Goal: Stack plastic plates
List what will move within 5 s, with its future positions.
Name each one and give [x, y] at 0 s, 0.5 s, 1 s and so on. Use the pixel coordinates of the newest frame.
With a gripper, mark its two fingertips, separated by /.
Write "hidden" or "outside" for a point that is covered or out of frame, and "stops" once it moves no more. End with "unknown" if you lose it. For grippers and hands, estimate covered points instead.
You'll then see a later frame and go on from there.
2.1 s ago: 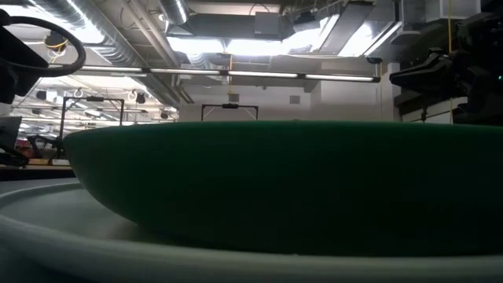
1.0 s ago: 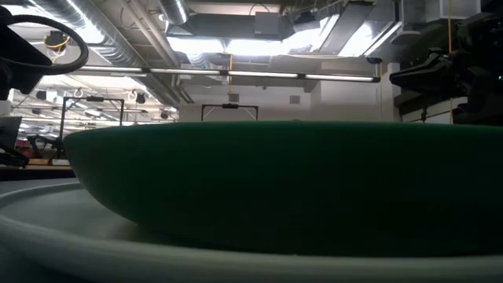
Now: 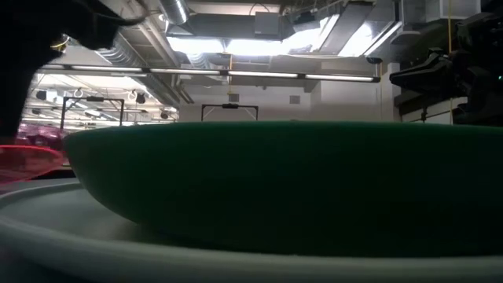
translucent pink plastic plate: [12, 153] [90, 156] hidden [233, 85] [253, 63] [282, 40] [293, 76] [292, 113] [289, 114] [286, 116] [289, 120]
robot's left gripper: [6, 136]/[6, 136] [114, 139]/[114, 139] [156, 142]/[156, 142] [210, 89]/[210, 89] [224, 28]/[224, 28] outside [197, 67]/[197, 67] [204, 98]/[204, 98] [205, 101]/[205, 101] [211, 101]/[211, 101] [221, 102]/[206, 100]

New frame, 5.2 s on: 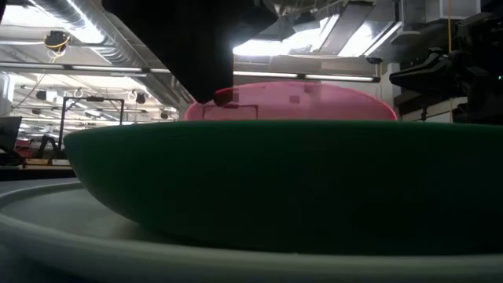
robot's left gripper: [224, 100]/[210, 98] [200, 92]/[185, 87] [226, 101]/[218, 99] [227, 75]/[227, 75] outside outside outside [110, 19]/[110, 19] [120, 39]/[120, 39] [128, 55]/[128, 55] [132, 65]/[132, 65]

